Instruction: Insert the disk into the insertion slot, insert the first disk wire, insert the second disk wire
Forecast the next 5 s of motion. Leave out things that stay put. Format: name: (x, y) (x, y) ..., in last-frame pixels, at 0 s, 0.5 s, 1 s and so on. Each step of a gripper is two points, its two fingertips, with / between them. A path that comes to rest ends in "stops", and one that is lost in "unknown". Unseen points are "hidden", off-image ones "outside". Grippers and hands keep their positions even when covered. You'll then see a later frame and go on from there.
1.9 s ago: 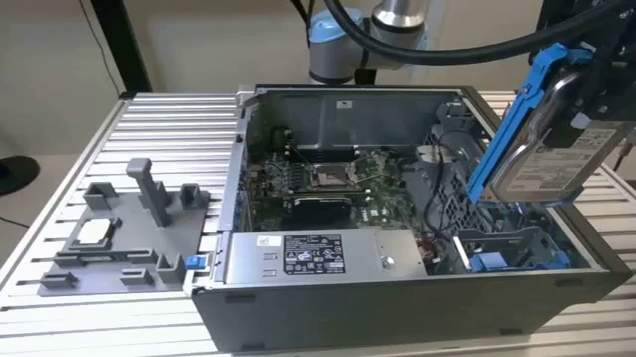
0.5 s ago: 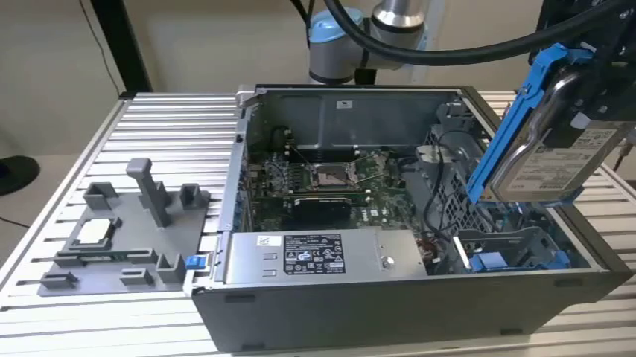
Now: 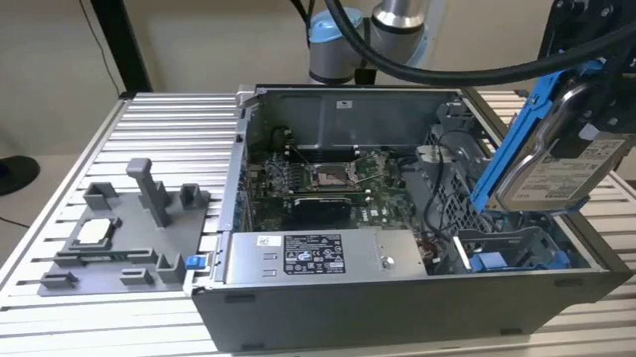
hard disk in blue caddy: (558, 144) (561, 154) (564, 165) (560, 171) (556, 177) (551, 182) (547, 188) (544, 189) (541, 190) (536, 192) (532, 192)
gripper: (550, 141)/(550, 141) (556, 155)/(556, 155) (558, 166)/(558, 166) (554, 173)/(554, 173) (549, 180)/(549, 180) (544, 187)/(544, 187) (541, 190)/(541, 190) (538, 190)/(538, 190) (536, 190)/(536, 190) (533, 192)/(533, 192) (529, 193)/(529, 193)

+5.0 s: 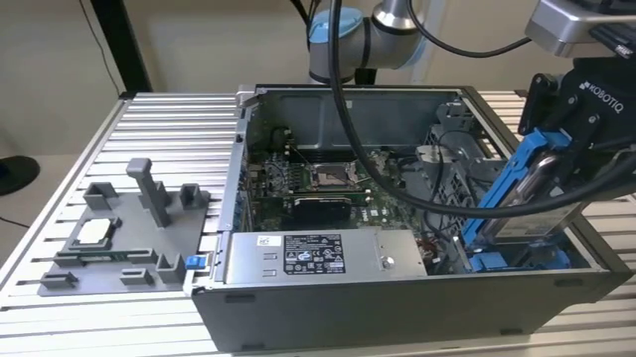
hard disk in blue caddy: (532, 192) (529, 194) (524, 198) (522, 198) (522, 196) (522, 201) (521, 206) (511, 228) (500, 251) (496, 260) (496, 260)
gripper: (529, 193)/(529, 193) (527, 195)/(527, 195) (525, 200)/(525, 200) (522, 202)/(522, 202) (522, 199)/(522, 199) (521, 204)/(521, 204) (520, 209)/(520, 209) (507, 173)/(551, 236) (510, 168)/(555, 232) (518, 156)/(566, 219) (516, 154)/(563, 216)

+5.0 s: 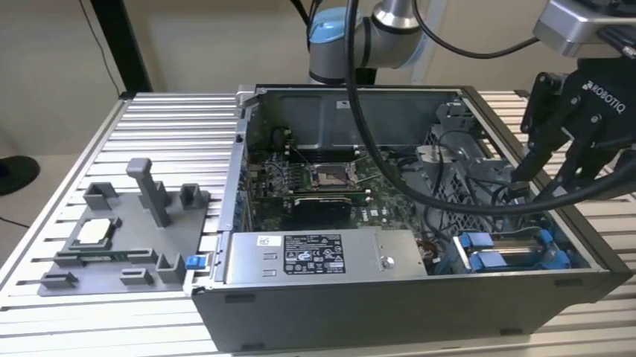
gripper: (516, 154)/(563, 216) (511, 154)/(559, 214) (508, 154)/(558, 212) (505, 153)/(557, 209) (503, 154)/(556, 210) (518, 188)/(518, 188) (518, 188)/(518, 188) (517, 188)/(517, 188) (517, 188)/(517, 188) (524, 189)/(524, 189) (531, 193)/(531, 193)

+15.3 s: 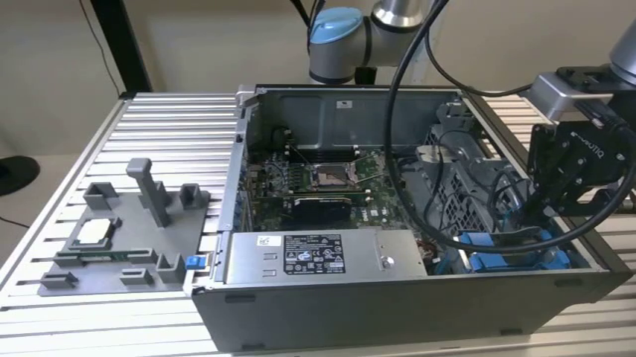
gripper: (531, 216)/(531, 216) (531, 216)/(531, 216) (532, 219)/(532, 219) (531, 223)/(531, 223) (528, 225)/(528, 225) stops

